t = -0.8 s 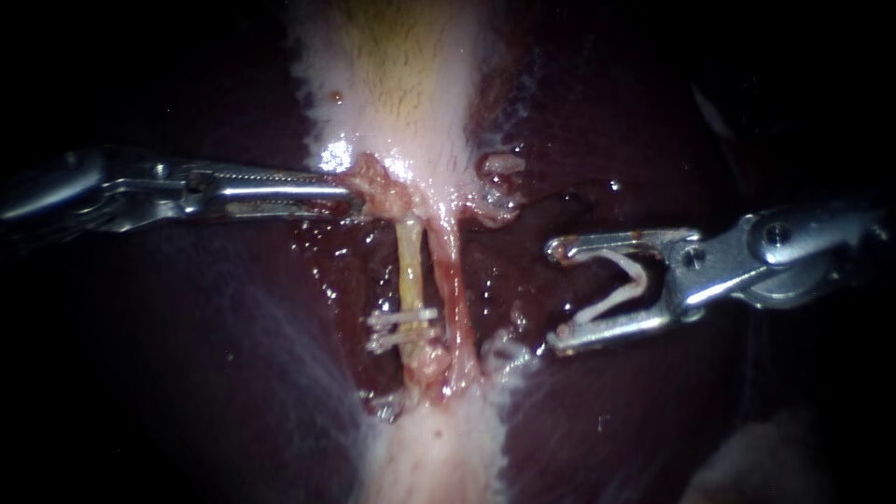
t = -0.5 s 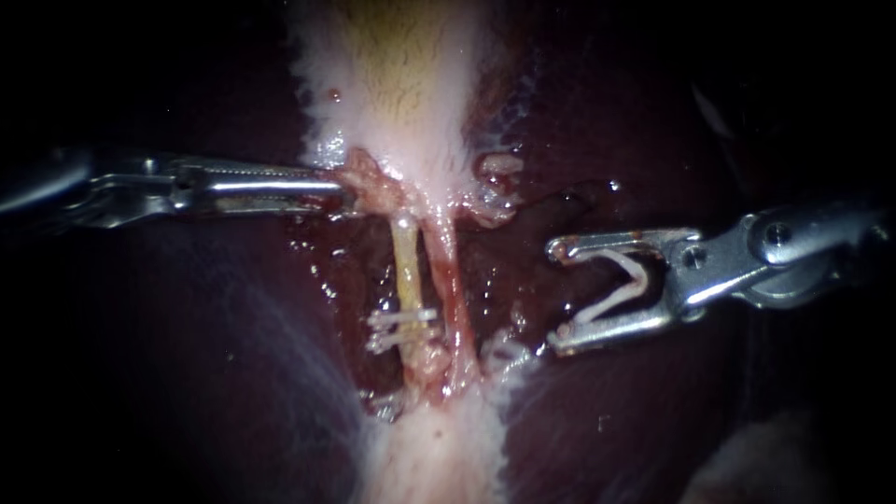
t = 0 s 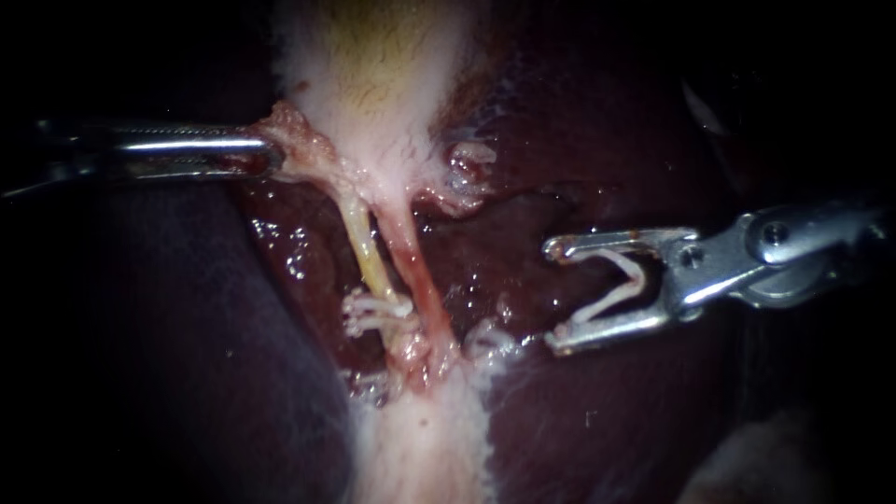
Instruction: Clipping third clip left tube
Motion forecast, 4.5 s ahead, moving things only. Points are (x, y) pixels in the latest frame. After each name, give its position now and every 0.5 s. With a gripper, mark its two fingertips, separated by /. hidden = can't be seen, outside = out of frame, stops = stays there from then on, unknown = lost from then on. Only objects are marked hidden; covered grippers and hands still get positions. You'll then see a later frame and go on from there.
white surgical clip: (609, 287) (495, 276) (450, 268) (422, 266) (391, 274) (366, 272) (363, 231) (357, 204) (357, 202) (367, 206)
yellow tube: (372, 269) (372, 272) (372, 274) (370, 275) (367, 276) (365, 273) (369, 254) (370, 243) (374, 248) (382, 253)
left gripper: (283, 141)/(279, 168) (283, 150)/(279, 177) (283, 154)/(279, 181) stops
right gripper: (546, 248)/(547, 342) (440, 240)/(431, 324) (401, 240)/(383, 314) (375, 244)/(354, 312) (342, 252)/(327, 320) (315, 252)/(304, 317) (305, 215)/(298, 271) (296, 195)/(291, 235) (298, 202)/(295, 224) (309, 207)/(307, 225)

